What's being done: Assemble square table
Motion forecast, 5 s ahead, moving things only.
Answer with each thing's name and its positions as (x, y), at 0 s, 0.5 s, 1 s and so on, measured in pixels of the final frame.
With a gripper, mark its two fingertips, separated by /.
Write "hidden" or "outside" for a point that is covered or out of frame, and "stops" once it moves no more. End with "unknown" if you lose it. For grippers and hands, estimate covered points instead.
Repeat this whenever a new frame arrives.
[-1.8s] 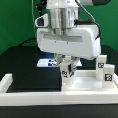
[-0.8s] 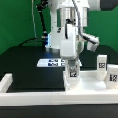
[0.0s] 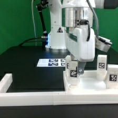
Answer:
white table leg with tags: (74, 74) (74, 74) (75, 75) (75, 75) (75, 75) (75, 75) (74, 75) (74, 74) (73, 74) (72, 74) (72, 75)
gripper: (74, 66)/(79, 73) (71, 65)/(86, 71) (71, 67)/(87, 70) (73, 67)/(82, 70) (76, 68)/(80, 71) (80, 68)/(80, 72) (72, 65)/(85, 68) (69, 65)/(86, 68) (63, 69)/(83, 71) (69, 70)/(77, 71) (72, 71)/(77, 73)

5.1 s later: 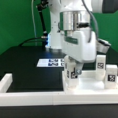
white table leg with tags: (72, 75) (73, 75) (72, 75) (73, 75) (73, 76) (73, 76) stops
gripper: (74, 71)/(77, 73) (77, 72)/(75, 74) (75, 71)/(80, 75) (68, 71)/(84, 74) (70, 72)/(80, 74) (72, 72)/(76, 74) (78, 73)/(75, 76) (75, 70)/(83, 76) (65, 71)/(83, 75) (66, 71)/(78, 74) (68, 72)/(72, 75)

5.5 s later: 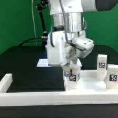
gripper: (73, 72)/(69, 75) (76, 71)/(70, 76) (72, 69)/(78, 76) (69, 70)/(81, 76) (73, 72)/(77, 75) (77, 72)/(75, 76) (79, 74)/(75, 76) (78, 70)/(80, 75) (73, 70)/(83, 76) (73, 72)/(82, 76) (75, 73)/(79, 76)

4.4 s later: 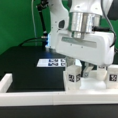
gripper: (71, 72)/(84, 77) (74, 73)/(79, 76) (78, 73)/(77, 76) (80, 74)/(76, 76) (77, 70)/(83, 74) (70, 70)/(86, 74) (68, 71)/(88, 74) (64, 69)/(83, 70) (64, 69)/(84, 70) (66, 70)/(82, 71) (70, 70)/(78, 71)

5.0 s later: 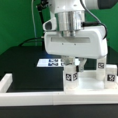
white table leg with tags: (72, 77) (72, 78) (73, 78) (74, 78) (74, 78) (74, 78) (73, 78) (71, 78) (69, 78) stops
white square tabletop: (88, 83) (87, 84) (89, 83) (89, 83) (89, 83) (89, 83) (89, 83) (86, 84) (85, 84) stops
white table leg with tags: (111, 78) (110, 78) (112, 78) (112, 77) (112, 77) (112, 77) (112, 78) (109, 78) (107, 78) stops
white table leg with tags: (101, 67) (100, 68) (101, 68) (101, 67) (101, 67) (101, 67) (101, 67) (99, 68) (98, 68) stops
white table leg with tags: (70, 68) (69, 68) (70, 68) (70, 68) (70, 68) (70, 68) (70, 68) (68, 68) (66, 68) stops
gripper: (70, 70)/(78, 71) (75, 71)/(78, 74) (81, 72)/(79, 75) (73, 68)/(78, 74) (68, 68)/(83, 74) (68, 71)/(88, 74) (72, 72)/(80, 74) (77, 73)/(77, 74) (78, 68)/(78, 68) (73, 45)/(90, 44) (71, 43)/(88, 42)

